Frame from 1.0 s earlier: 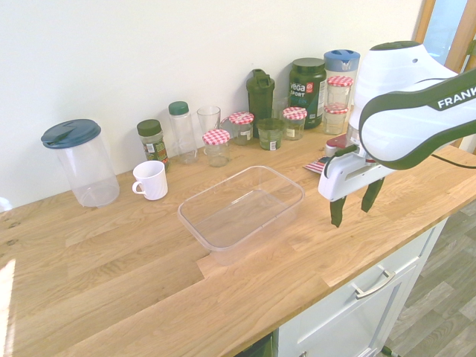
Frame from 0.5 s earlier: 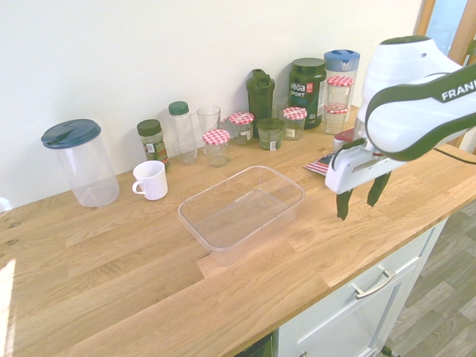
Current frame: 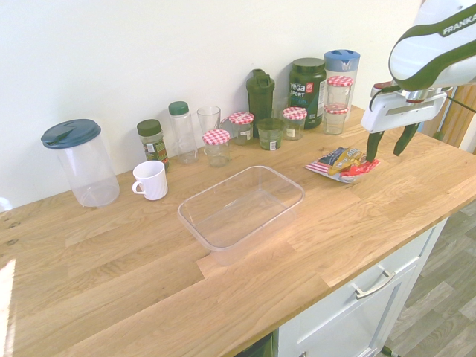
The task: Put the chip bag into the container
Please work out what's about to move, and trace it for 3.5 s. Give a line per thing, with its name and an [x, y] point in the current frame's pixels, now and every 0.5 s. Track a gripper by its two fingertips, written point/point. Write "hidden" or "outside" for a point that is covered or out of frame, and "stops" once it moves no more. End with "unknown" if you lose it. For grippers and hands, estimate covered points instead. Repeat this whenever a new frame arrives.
colorful chip bag: [343, 165] [343, 165] [344, 165] [341, 163] [329, 158] [316, 152] [289, 166] [254, 190]
Franka robot gripper: [370, 161]/[396, 155] [352, 164]/[376, 158] [354, 165]/[371, 160] [351, 162]/[362, 157] [334, 151]/[342, 147] [317, 140]/[322, 137] [287, 154]/[291, 151] [251, 181]/[255, 178]

